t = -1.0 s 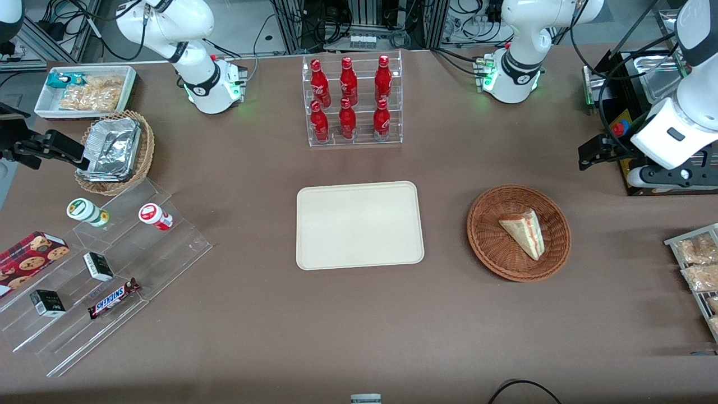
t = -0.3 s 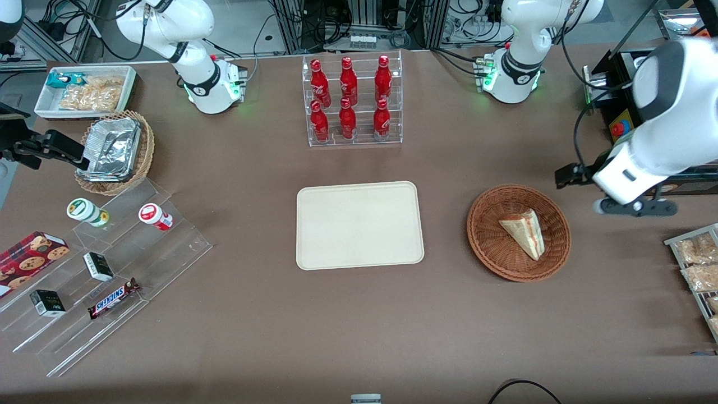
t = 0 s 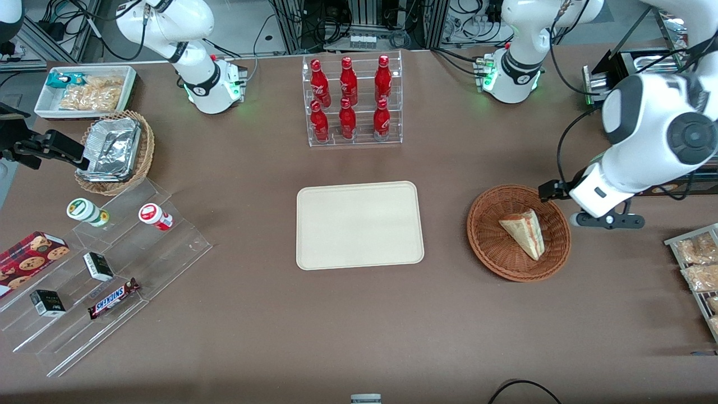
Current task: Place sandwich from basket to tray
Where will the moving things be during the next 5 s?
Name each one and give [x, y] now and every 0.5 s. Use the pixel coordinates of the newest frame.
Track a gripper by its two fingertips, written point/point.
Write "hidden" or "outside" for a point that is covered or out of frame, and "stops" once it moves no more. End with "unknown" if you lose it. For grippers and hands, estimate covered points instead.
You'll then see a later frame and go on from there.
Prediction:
triangular sandwich: [524, 233] [524, 233] [524, 233] [524, 235] [520, 235] [483, 236] [430, 236] [383, 230] [362, 228] stops
gripper: [544, 199]/[581, 200] [529, 216]/[562, 211] [522, 228]/[545, 210] [514, 232]/[531, 217] [522, 225]/[529, 221] [489, 221]/[494, 221] [429, 224]/[434, 224] [378, 216]/[383, 215] [359, 216]/[363, 216] [348, 217]/[369, 214] [368, 220]/[400, 213]

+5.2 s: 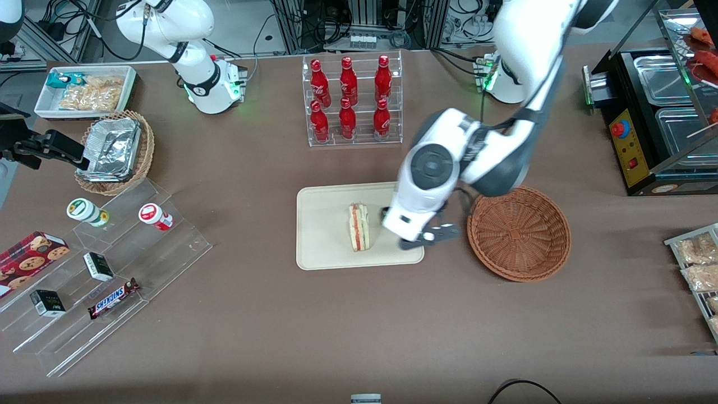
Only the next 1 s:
gripper: [394, 221]/[428, 212] [464, 227]/[499, 216] [508, 203]/[546, 197]

